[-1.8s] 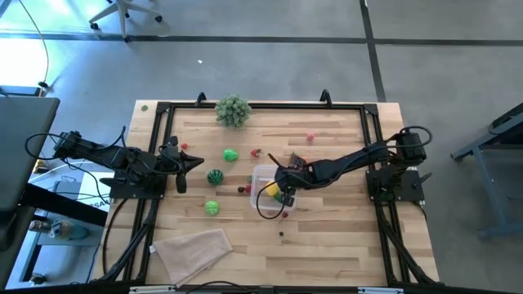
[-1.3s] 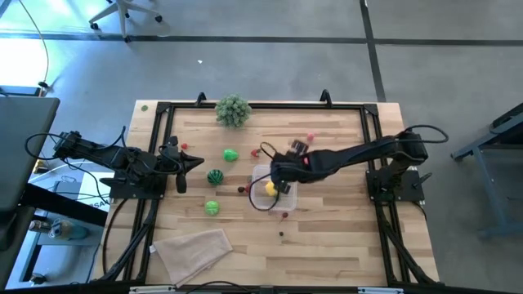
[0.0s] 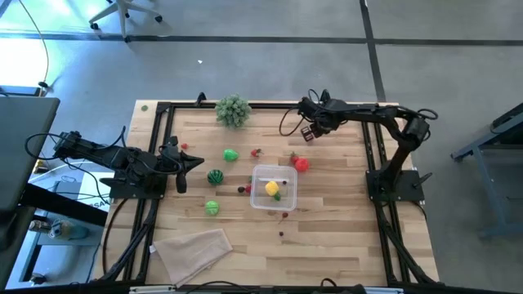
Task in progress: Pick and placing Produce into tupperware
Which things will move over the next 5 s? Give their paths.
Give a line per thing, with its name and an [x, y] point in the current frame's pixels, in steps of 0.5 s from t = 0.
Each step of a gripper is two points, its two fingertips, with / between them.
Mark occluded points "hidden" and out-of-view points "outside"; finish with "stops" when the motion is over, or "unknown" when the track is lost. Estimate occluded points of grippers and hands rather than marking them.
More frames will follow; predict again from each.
robot's right gripper: [318, 132]/[324, 129] [309, 132]/[315, 130] [304, 135]/[310, 133] [306, 133]/[311, 131] [309, 134]/[315, 133] [304, 133]/[310, 131] [304, 136]/[310, 134] [304, 135]/[310, 134] [302, 139]/[308, 138] [304, 140]/[311, 139] [303, 142]/[314, 140]

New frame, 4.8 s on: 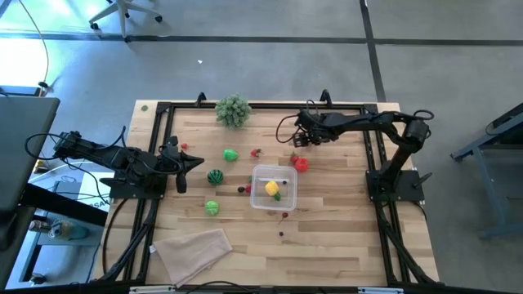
robot's right gripper: [303, 142]/[315, 140] [303, 144]/[315, 142] [302, 143]/[311, 141] [303, 143]/[310, 142] [304, 142]/[309, 141] [298, 138]/[303, 137] [271, 157]/[272, 152] [264, 177]/[265, 171] [262, 181]/[264, 175] [263, 182]/[265, 177] [265, 185]/[267, 180]

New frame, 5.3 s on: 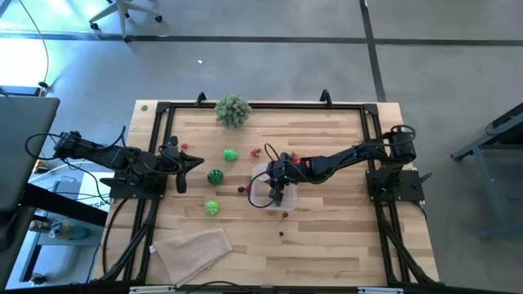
small pink fruit: [266, 177] [266, 177] [265, 178] [263, 179] [261, 180] [260, 180] [260, 180] [260, 180] [260, 180] [260, 184] [260, 185]
robot's right gripper: [265, 182]/[267, 176] [265, 182]/[267, 176] [263, 181]/[266, 173] [273, 163]/[278, 155] [305, 157]/[314, 155] [300, 161]/[308, 159] [299, 164]/[311, 160] stops

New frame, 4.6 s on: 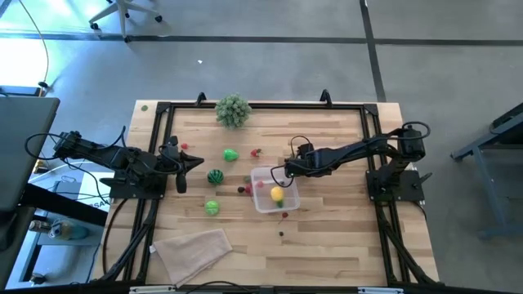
red radish with green leaves: [248, 185] [248, 185] [242, 172] stops
robot's right gripper: [296, 166]/[309, 163] [295, 166]/[309, 163] [295, 164]/[309, 162] [303, 165]/[314, 155] [304, 169]/[313, 158] [310, 174]/[317, 163] [308, 173]/[314, 162] [304, 173]/[310, 161] [299, 172]/[305, 160] stops

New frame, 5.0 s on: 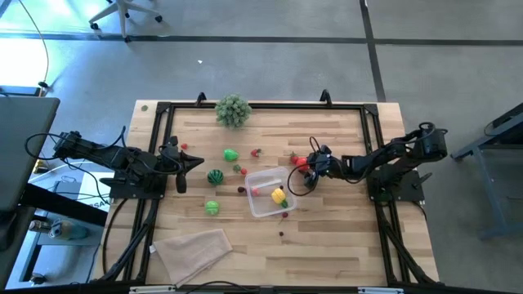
round red fruit: [303, 164] [302, 163] [302, 163] [297, 161] [278, 168] [268, 176] [267, 182] [266, 188] stops
robot's right gripper: [298, 171]/[303, 160] [298, 170]/[304, 159] [298, 168]/[304, 158] [296, 167]/[301, 155] [276, 176]/[278, 162] [266, 189]/[267, 176] [267, 196]/[268, 183] [266, 197]/[268, 185] [266, 199]/[267, 185] [265, 197]/[266, 183] [270, 187]/[273, 172]

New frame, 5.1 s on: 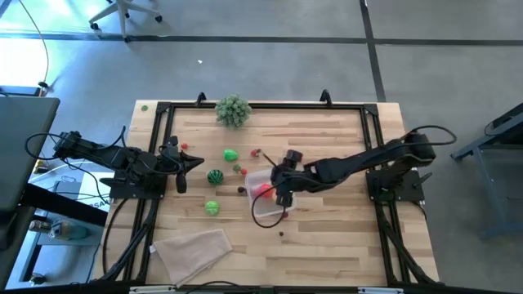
robot's right gripper: [273, 183]/[276, 168] [290, 172]/[297, 160] [295, 162]/[305, 153] [295, 166]/[303, 156] [300, 165]/[305, 154] [296, 164]/[300, 153] [289, 165]/[292, 153] stops

